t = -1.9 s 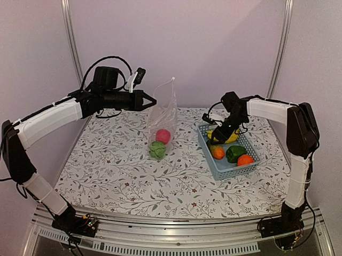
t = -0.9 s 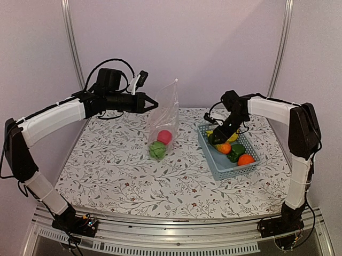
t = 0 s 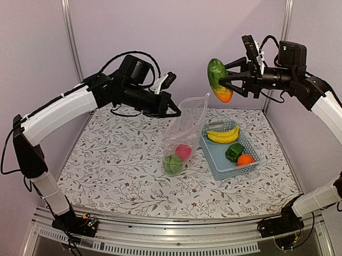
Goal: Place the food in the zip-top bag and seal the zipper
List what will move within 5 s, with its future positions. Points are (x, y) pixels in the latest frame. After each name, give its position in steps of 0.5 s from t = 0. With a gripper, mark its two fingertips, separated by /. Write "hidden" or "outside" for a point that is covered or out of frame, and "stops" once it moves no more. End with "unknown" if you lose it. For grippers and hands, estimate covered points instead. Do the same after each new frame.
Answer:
clear zip-top bag: (185, 134) (187, 138) (186, 142) (182, 143) (178, 140) (175, 137) (175, 135) (177, 134) (173, 134) stops
light green cabbage: (173, 164) (175, 170) (176, 177) (171, 176) (170, 174) (169, 173) (169, 171) stops
red apple: (183, 152) (185, 157) (185, 163) (181, 162) (178, 161) (175, 159) (174, 157) (175, 155) (172, 155) stops
green and orange mango: (220, 81) (207, 84) (194, 93) (186, 108) (184, 124) (182, 140) (182, 147) (182, 146) (179, 146) stops
robot's left gripper: (180, 114)/(180, 114) (181, 115)/(182, 115) (182, 113)/(182, 113) (180, 119)/(181, 119) (175, 120)/(175, 120) (157, 112)/(157, 112) (167, 109)/(167, 109) (169, 121)/(169, 121) (164, 115)/(164, 115) stops
robot's right gripper: (220, 81)/(220, 71) (209, 83)/(207, 73) (195, 94)/(195, 83) (186, 109)/(186, 96) (194, 110)/(194, 92) (229, 105)/(231, 88) (236, 126)/(243, 116) (238, 138)/(246, 129) (237, 148)/(244, 140) (240, 156)/(248, 148) (241, 161)/(249, 153)

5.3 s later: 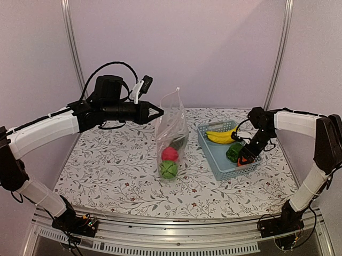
clear zip-top bag: (172, 133) (172, 133) (172, 134) (178, 137) (181, 146) (180, 150) stops
light green cabbage: (168, 170) (168, 170) (168, 169) (170, 174) (174, 185) (172, 187) (172, 186) stops
red apple: (170, 155) (170, 155) (170, 155) (174, 159) (180, 171) (179, 172) (179, 171) stops
green and orange mango: (177, 145) (177, 145) (176, 145) (182, 149) (187, 158) (188, 162) stops
orange fruit: (245, 162) (244, 162) (243, 150) (238, 115) (227, 84) (204, 93) (189, 100) (182, 111) (180, 148) (180, 153) (180, 154)
robot's left gripper: (162, 113)/(163, 113) (162, 113)/(163, 113) (163, 115)/(163, 115) (173, 113)/(173, 113) (172, 119)/(172, 119) (170, 126)/(170, 126) (170, 124)/(170, 124) stops
robot's right gripper: (241, 163)/(249, 155) (241, 164)/(247, 157) (241, 153)/(247, 146) (239, 117)/(244, 110) (233, 82)/(233, 74) (212, 94)/(208, 85) (193, 102)/(191, 93) (186, 111)/(186, 102) (186, 114)/(187, 101) (200, 109)/(198, 93) (184, 142)/(181, 121)

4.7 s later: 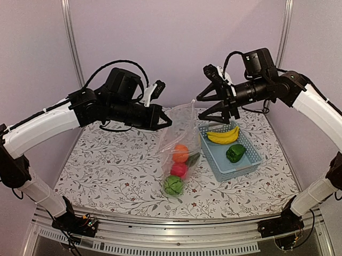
clear zip-top bag: (180, 148) (180, 148) (178, 149) (174, 148) (166, 143) (160, 141) (156, 142) (154, 143) (154, 143) (157, 143) (159, 143)
light green cabbage: (174, 185) (174, 185) (171, 184) (166, 182) (152, 177) (144, 176) stops
red apple: (179, 169) (179, 169) (178, 170) (177, 171) (165, 168) (155, 166) stops
green and orange mango: (189, 161) (189, 161) (189, 162) (188, 163) (176, 161) (167, 159) stops
orange fruit: (180, 154) (180, 154) (180, 154) (179, 154) (168, 151) (158, 149) (156, 149) (155, 149) (155, 149) stops
robot's left gripper: (171, 123)/(171, 123) (170, 123)/(170, 123) (167, 122)/(170, 122) (158, 129)/(160, 129) (153, 118)/(153, 118) (148, 119)/(148, 119) (147, 119)/(147, 119) (140, 123)/(140, 123) (141, 123)/(142, 123) (145, 123)/(145, 123) (147, 122)/(147, 122)
robot's right gripper: (199, 118)/(197, 100) (180, 148)/(176, 128) (177, 143)/(176, 141) (172, 138)/(171, 136) (174, 130)/(172, 116) (224, 109)/(228, 96) (231, 127)/(237, 119) (230, 134)/(237, 124) (231, 134)/(240, 123) (234, 128)/(244, 114) (241, 142)/(242, 125)

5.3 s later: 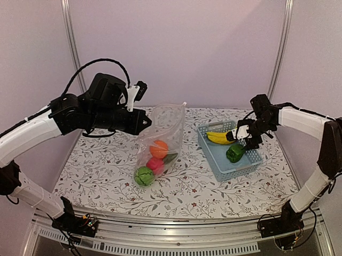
green bell pepper: (236, 153) (231, 150) (230, 152) (228, 153) (227, 154) (215, 132) (201, 105) (179, 101) (169, 108) (167, 117) (157, 165)
robot's right gripper: (242, 149)/(237, 131) (242, 154)/(233, 139) (232, 152)/(225, 137) (228, 157)/(222, 142) (228, 158)/(224, 148) (221, 121)/(219, 107) (212, 92)/(208, 81) (180, 106)/(175, 95) (173, 110)/(169, 100) (171, 120)/(168, 109) (179, 115)/(175, 98)

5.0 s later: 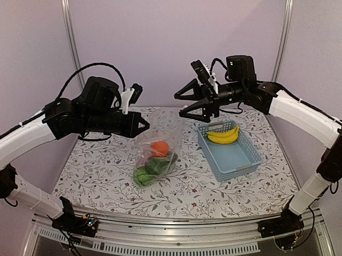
clear zip-top bag: (159, 145) (159, 141) (161, 144) (163, 148) stops
orange fruit: (159, 149) (159, 147) (160, 150) (162, 154) stops
green bell pepper: (157, 165) (156, 163) (157, 167) (158, 170) stops
yellow banana bunch: (223, 136) (223, 136) (223, 136) (223, 136) (223, 136) (221, 139) (225, 150) stops
robot's left gripper: (148, 126)/(148, 126) (145, 115)/(145, 115) (147, 127)/(147, 127) (150, 129)/(150, 129) stops
robot's right gripper: (179, 115)/(175, 98) (205, 102)/(207, 88) (226, 111)/(233, 103) (231, 120)/(238, 115) (224, 123)/(231, 117) (222, 137)/(228, 129) (222, 149)/(227, 140) (232, 144)/(239, 135) (242, 153)/(248, 143) (244, 154)/(247, 143) (241, 161)/(242, 151)

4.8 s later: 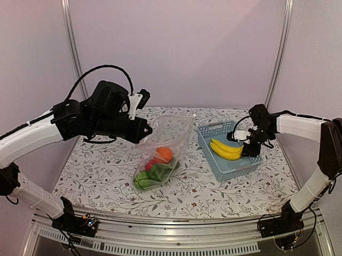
yellow banana bunch: (227, 150) (227, 149) (228, 150) (229, 150) (228, 141) (224, 122) (220, 104) (212, 100) (202, 104) (195, 111) (188, 115)
robot's left gripper: (151, 131)/(151, 131) (152, 131)/(152, 131) (153, 131)/(153, 131) (153, 131)/(153, 131) (156, 133)/(157, 133) (158, 131)/(158, 131) (158, 130)/(158, 130) (158, 129)/(158, 129) (159, 127)/(159, 127) (159, 125)/(160, 125) (158, 123)/(158, 123)
robot's right gripper: (242, 156)/(244, 145) (239, 163)/(240, 154) (233, 161)/(234, 152) (230, 156)/(230, 154) (230, 145)/(230, 145) (227, 127)/(227, 126) (228, 106)/(228, 105) (229, 91)/(228, 90) (219, 95)/(219, 95) (212, 101)/(212, 101) (200, 102)/(199, 102)

